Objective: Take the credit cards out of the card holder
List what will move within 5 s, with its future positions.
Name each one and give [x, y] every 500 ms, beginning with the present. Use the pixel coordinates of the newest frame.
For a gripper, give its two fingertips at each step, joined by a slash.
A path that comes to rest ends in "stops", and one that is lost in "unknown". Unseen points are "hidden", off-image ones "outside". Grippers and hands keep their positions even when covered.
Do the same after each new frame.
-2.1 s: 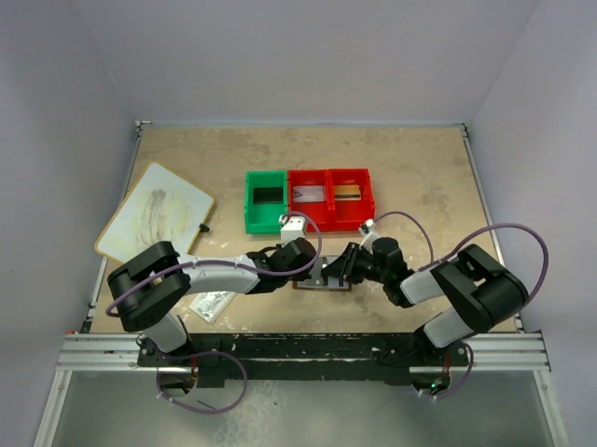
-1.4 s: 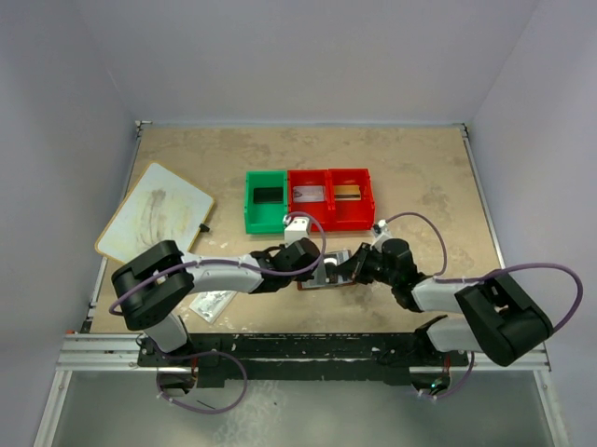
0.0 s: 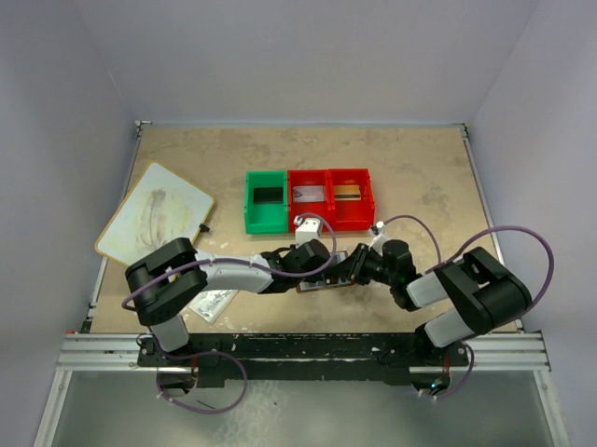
brown card holder: [325, 272] [315, 274] [305, 277] [302, 277] stops
black card: [340, 268] [340, 261] [341, 253] [312, 226] [275, 192] [265, 191] [265, 195] hidden hidden hidden hidden
left gripper: [326, 277]/[328, 269] [311, 278]/[314, 271] [295, 279]/[301, 273] [246, 257]/[255, 251] [196, 233]/[208, 226] stops
right gripper: [337, 267]/[339, 273] [341, 261]/[343, 265] [346, 254]/[347, 258] [318, 228]/[318, 232] [280, 194]/[280, 198] [265, 190]/[265, 194] [261, 193]/[261, 197] [259, 194]/[259, 198] [258, 195]/[258, 199] [257, 195]/[257, 200] [258, 199]/[259, 206]

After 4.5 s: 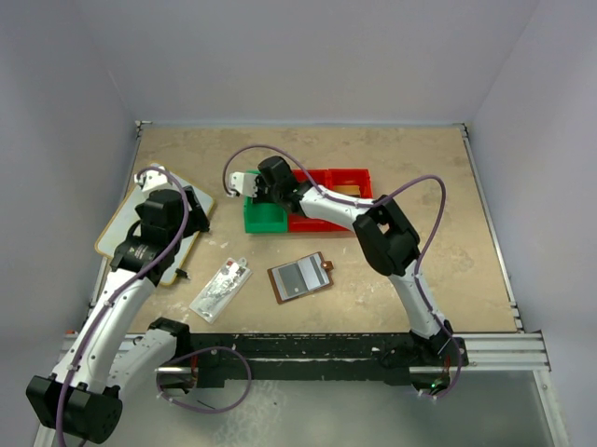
brown card holder: [300, 277] [300, 277] [300, 277] [300, 277] [299, 277] [302, 278] [318, 281] stops
left gripper: [196, 234]/[208, 225] [197, 235]/[209, 226] [203, 236]/[219, 228] [256, 256]/[270, 252] [283, 272]/[295, 269] [301, 284]/[311, 281] [336, 299]/[344, 294] [321, 297]/[329, 293] [313, 292]/[319, 286] stops
right gripper: [257, 195]/[257, 200] [258, 199]/[259, 207] [303, 208]/[311, 223] [324, 264]/[334, 277] [320, 282]/[332, 291] [312, 273]/[322, 281] [304, 261]/[311, 266] [319, 248]/[329, 257] [324, 266]/[334, 274] [329, 272]/[337, 282] [328, 273]/[336, 284]

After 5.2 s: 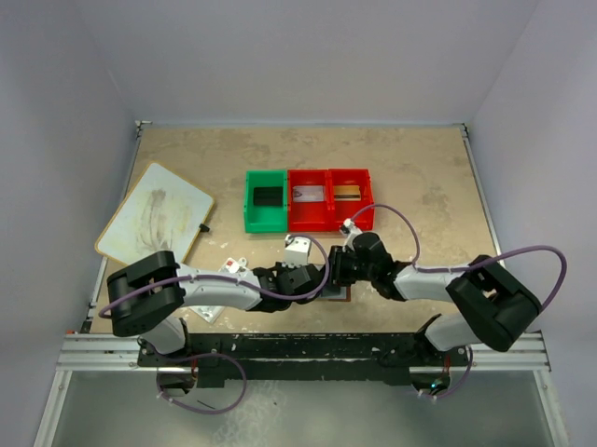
silver card with black stripe: [333, 282] [334, 284] [336, 283] [337, 282] [338, 281] [338, 281] [338, 281] [338, 281] [337, 278] [336, 272] [334, 266]
left gripper: [316, 292]/[320, 285] [314, 294]/[318, 287] [315, 294]/[319, 287] [319, 294]/[323, 287] [327, 292]/[331, 285] [334, 291]/[338, 283] [329, 292]/[332, 285] [328, 292]/[332, 285] [326, 292]/[330, 285] [325, 292]/[328, 284] [300, 274]/[308, 266]
right gripper: [327, 274]/[335, 284] [326, 275]/[333, 286] [330, 276]/[336, 286] [334, 276]/[340, 285] [339, 276]/[344, 285] [344, 276]/[347, 286] [341, 276]/[344, 284] [340, 275]/[344, 283] [339, 273]/[342, 280] [337, 270]/[339, 275] [334, 266]/[336, 270]

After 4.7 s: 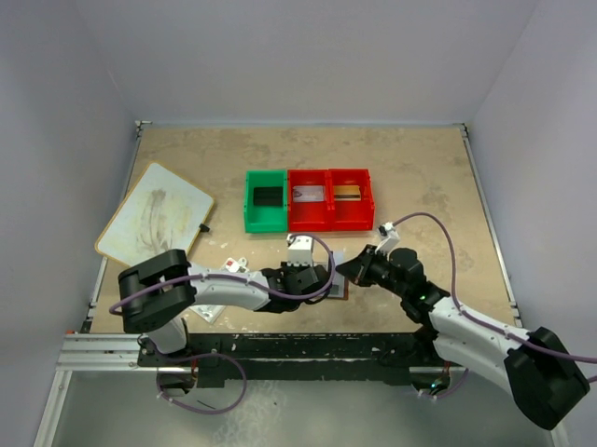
silver card with black stripe: [335, 267] [333, 265] [331, 245] [323, 221] [308, 199] [304, 194] hidden hidden hidden hidden [307, 196]
left gripper: [324, 291]/[327, 284] [278, 257]/[290, 249] [220, 225]/[235, 221] [181, 206]/[197, 205] [179, 206]/[196, 205] [179, 206]/[196, 205] [179, 206]/[196, 205] [179, 206]/[196, 205] [179, 206]/[196, 205] stops
right gripper: [336, 267]/[338, 271] [333, 266]/[335, 269] [332, 246]/[333, 249] [326, 222]/[327, 226] [309, 198]/[311, 202] [300, 193]/[302, 197] [297, 194]/[299, 198] [296, 197]/[298, 202] [295, 200]/[297, 206] [295, 199]/[297, 204] [296, 196]/[300, 202]

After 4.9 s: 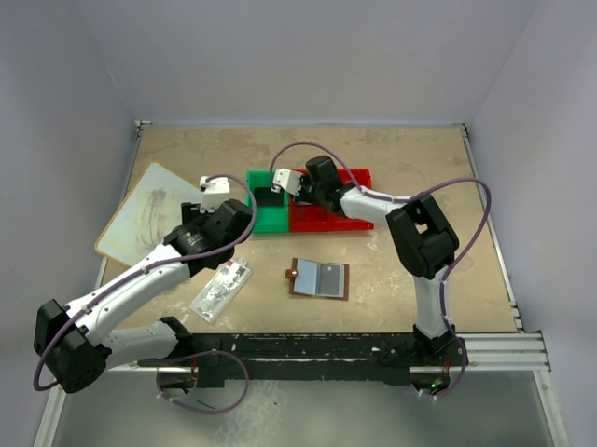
left gripper: [184, 206]/[201, 205] [186, 206]/[202, 205] [186, 206]/[202, 205] [186, 206]/[202, 205] [217, 225]/[232, 223] [249, 244]/[263, 242] [289, 269]/[301, 269] [291, 281]/[300, 278] [288, 285]/[297, 281] stops
right gripper: [296, 197]/[299, 202] [298, 193]/[309, 203] [298, 200]/[308, 210] [298, 198]/[307, 208] [313, 222]/[323, 234] [328, 247]/[340, 260] [334, 275]/[348, 287] [332, 280]/[346, 289] [331, 280]/[345, 289] [327, 278]/[341, 286] [325, 275]/[339, 284]

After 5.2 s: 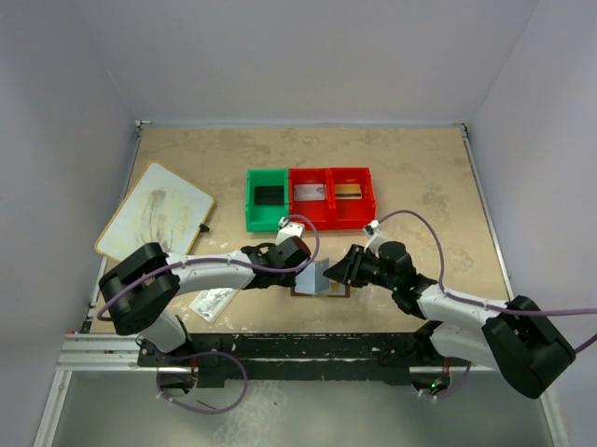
right gripper: [324, 274]/[338, 282] [316, 273]/[330, 280] [308, 270]/[323, 276] [308, 270]/[324, 277] [310, 275]/[324, 281] [308, 276]/[322, 281] [307, 274]/[320, 280] [309, 274]/[319, 279] [312, 275]/[320, 280] stops

